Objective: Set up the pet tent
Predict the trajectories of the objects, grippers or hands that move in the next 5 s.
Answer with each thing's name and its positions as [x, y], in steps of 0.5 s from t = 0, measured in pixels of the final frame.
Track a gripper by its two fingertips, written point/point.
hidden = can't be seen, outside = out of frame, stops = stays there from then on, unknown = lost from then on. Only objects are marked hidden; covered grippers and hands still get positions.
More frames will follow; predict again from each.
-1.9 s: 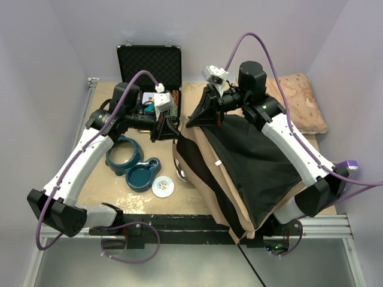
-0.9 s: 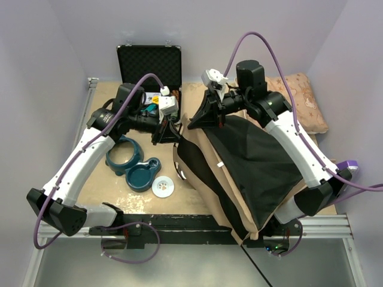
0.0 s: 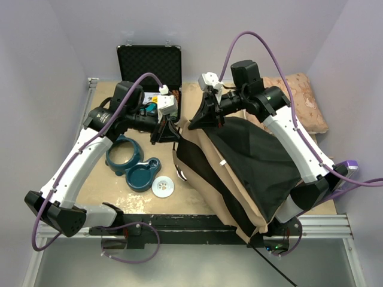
black and tan pet tent: [239, 171] [239, 171] [233, 160] [223, 138] [224, 130] [224, 130] [225, 129] [226, 128] stops
robot's left gripper: [182, 139]/[182, 140] [183, 138]/[183, 139] [160, 98]/[169, 113] [167, 111]/[174, 131] [172, 133]/[173, 153] [178, 147]/[177, 158] [180, 149]/[180, 149] [180, 144]/[180, 144] [179, 143]/[179, 143] [179, 139]/[179, 139] [180, 133]/[180, 137]
robot's right gripper: [188, 127]/[188, 126] [187, 131]/[187, 130] [185, 100]/[185, 100] [207, 60]/[207, 60] [216, 56]/[217, 56] [217, 56]/[218, 56] [206, 71]/[224, 58] [189, 136]/[187, 113] [186, 147]/[182, 129] [188, 152]/[183, 133] [185, 135]/[185, 135]

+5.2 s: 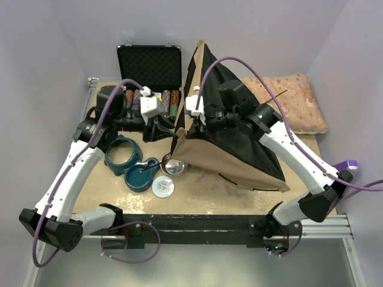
black and tan pet tent: [226, 125] [227, 125] [227, 124] [227, 124] [228, 123] [232, 118] [234, 113] [234, 112] [234, 116] [235, 122] [235, 124]
robot's left gripper: [175, 127]/[175, 133] [174, 121]/[174, 126] [180, 128]/[180, 128] [184, 132]/[184, 132] [180, 122]/[181, 126] [146, 115]/[150, 130] [147, 128]/[148, 138] [155, 126]/[155, 133] [159, 129]/[159, 129] [177, 126]/[177, 126] [182, 131]/[182, 131]
robot's right gripper: [187, 136]/[187, 135] [188, 134]/[188, 133] [189, 134]/[189, 133] [189, 134]/[189, 134] [187, 135]/[187, 134] [199, 111]/[199, 110] [198, 109]/[198, 108] [197, 109]/[197, 109] [197, 110]/[197, 109] [193, 110]/[193, 109] [188, 122]/[188, 122]

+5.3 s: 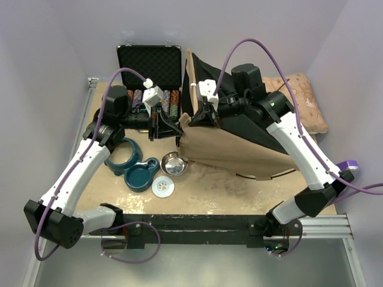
black and tan pet tent: [236, 125] [236, 125] [236, 125] [237, 124] [238, 122] [239, 121] [235, 117] [227, 113] [206, 97] [199, 94] [195, 98]
robot's left gripper: [183, 132]/[183, 132] [184, 134]/[184, 134] [186, 135]/[186, 135] [186, 137]/[186, 137] [188, 142]/[188, 142] [188, 142]/[188, 143] [171, 118]/[175, 134] [179, 113]/[181, 118] [151, 97]/[155, 101] [142, 100]/[146, 103] [116, 60]/[130, 73]
robot's right gripper: [189, 124]/[189, 123] [190, 127]/[190, 126] [191, 128]/[190, 127] [192, 131]/[191, 131] [192, 136]/[192, 135] [193, 139]/[192, 138] [188, 128]/[188, 127] [181, 119]/[184, 103] [231, 77]/[248, 56] [258, 88]/[270, 76] [224, 123]/[229, 105]

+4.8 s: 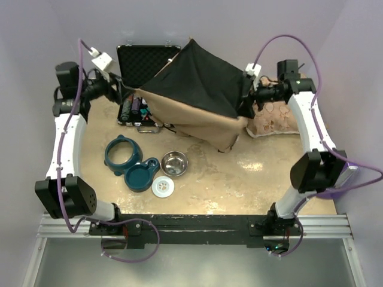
black and tan pet tent: [197, 94] [190, 107] [187, 119] [179, 127] [173, 130] [172, 130] [171, 130] [166, 129] stops
robot's left gripper: [124, 79]/[135, 89] [177, 93]/[182, 106] [175, 115]/[179, 125] [175, 116]/[179, 128] [213, 124]/[210, 148] [225, 135]/[221, 151] [224, 140]/[223, 143] [209, 128]/[209, 128] [207, 134]/[207, 134] [207, 133]/[207, 133] [209, 126]/[209, 126]
robot's right gripper: [235, 114]/[241, 100] [222, 122]/[227, 103] [249, 104]/[262, 82] [252, 111]/[265, 86] [247, 117]/[261, 93] [253, 122]/[270, 93] [255, 127]/[271, 100] [258, 129]/[276, 104] [249, 123]/[257, 108] [249, 116]/[249, 115] [226, 113]/[226, 113]

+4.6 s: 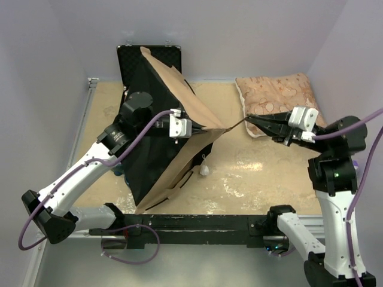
black and tan pet tent: [166, 129] [164, 130] [161, 130] [160, 130] [159, 130] [159, 130] [159, 130] [159, 130] [159, 130] [157, 130] [155, 130]
robot's left gripper: [207, 129]/[207, 129] [210, 126]/[210, 126] [207, 120]/[207, 120] [206, 118]/[206, 118] [206, 118]/[206, 118] [206, 119]/[206, 119] stops
robot's right gripper: [246, 113]/[247, 113] [221, 113]/[222, 113] [219, 116]/[219, 115] [216, 117]/[216, 116] [213, 118]/[213, 118] [212, 118]/[212, 118] [212, 118]/[212, 118] [212, 119]/[212, 118] stops

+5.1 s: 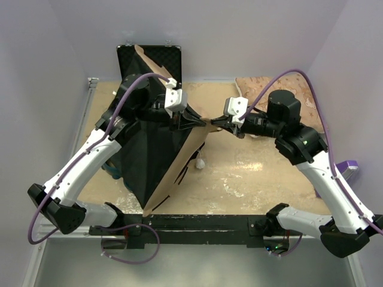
robot's left gripper: [206, 123]/[206, 123] [208, 126]/[208, 126] [207, 128]/[207, 128] [210, 131]/[210, 131] [207, 128]/[207, 128] [207, 129]/[207, 129] [202, 126]/[202, 126] [199, 132]/[199, 132] [198, 134]/[198, 134] [199, 132]/[199, 132] [201, 132]/[201, 132]
robot's right gripper: [212, 122]/[212, 121] [212, 124]/[212, 123] [212, 126]/[212, 125] [210, 128]/[210, 127] [213, 128]/[213, 128] [210, 128]/[210, 128] [211, 140]/[213, 127] [211, 137]/[213, 127] [204, 130]/[204, 129] stops

